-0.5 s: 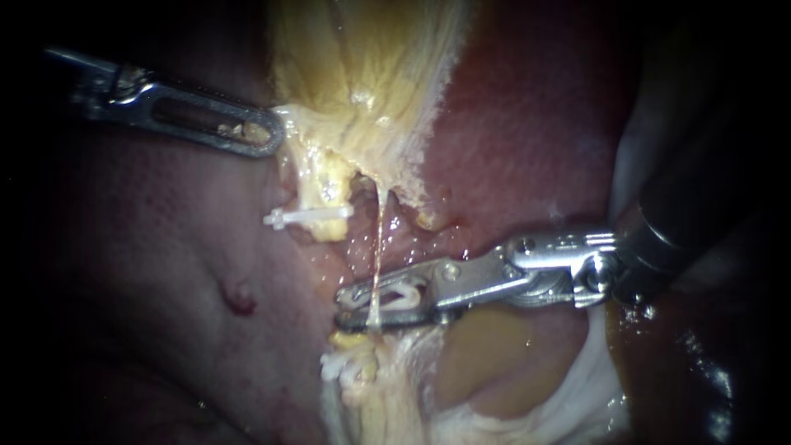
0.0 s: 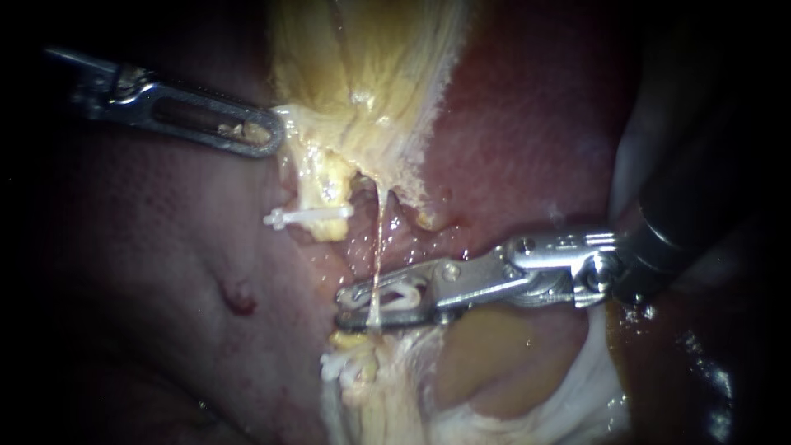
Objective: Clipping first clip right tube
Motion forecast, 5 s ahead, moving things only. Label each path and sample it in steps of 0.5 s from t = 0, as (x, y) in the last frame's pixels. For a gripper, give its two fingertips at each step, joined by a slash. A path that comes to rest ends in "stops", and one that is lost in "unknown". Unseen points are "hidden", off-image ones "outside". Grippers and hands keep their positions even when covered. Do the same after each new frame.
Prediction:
white surgical clip: (384, 300) (421, 292) (458, 284) (478, 281) (467, 288) (449, 300) (430, 312) (410, 321) (391, 327) (389, 339) (396, 349)
right gripper: (339, 297)/(336, 323) (375, 283)/(375, 321) (411, 270)/(414, 319) (431, 261)/(436, 321) (421, 264)/(426, 331) (401, 276)/(408, 342) (381, 287)/(389, 354) (360, 298)/(368, 365) (342, 305)/(349, 373) (339, 317)/(349, 388) (344, 329)/(356, 396)

